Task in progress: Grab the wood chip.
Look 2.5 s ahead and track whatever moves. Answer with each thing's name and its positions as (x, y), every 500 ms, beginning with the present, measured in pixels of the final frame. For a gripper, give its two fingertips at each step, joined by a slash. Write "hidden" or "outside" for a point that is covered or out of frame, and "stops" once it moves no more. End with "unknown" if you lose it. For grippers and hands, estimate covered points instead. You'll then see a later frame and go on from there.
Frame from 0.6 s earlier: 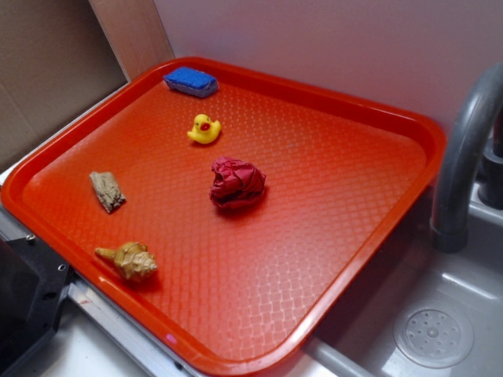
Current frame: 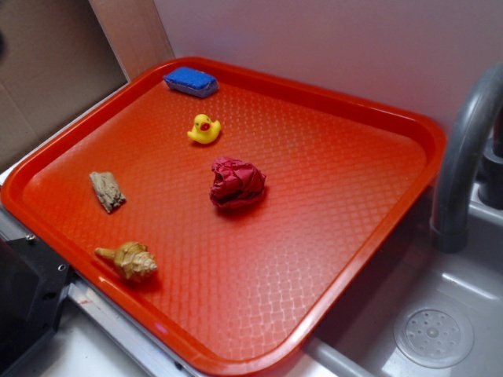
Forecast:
wood chip: (107, 191) (107, 191) (107, 191) (105, 190) (97, 183) (54, 118)
robot's right gripper: outside (13, 103)/(67, 106) (79, 176)/(129, 170) (103, 189)/(143, 186) (97, 178)/(126, 177) (62, 93)/(87, 97)

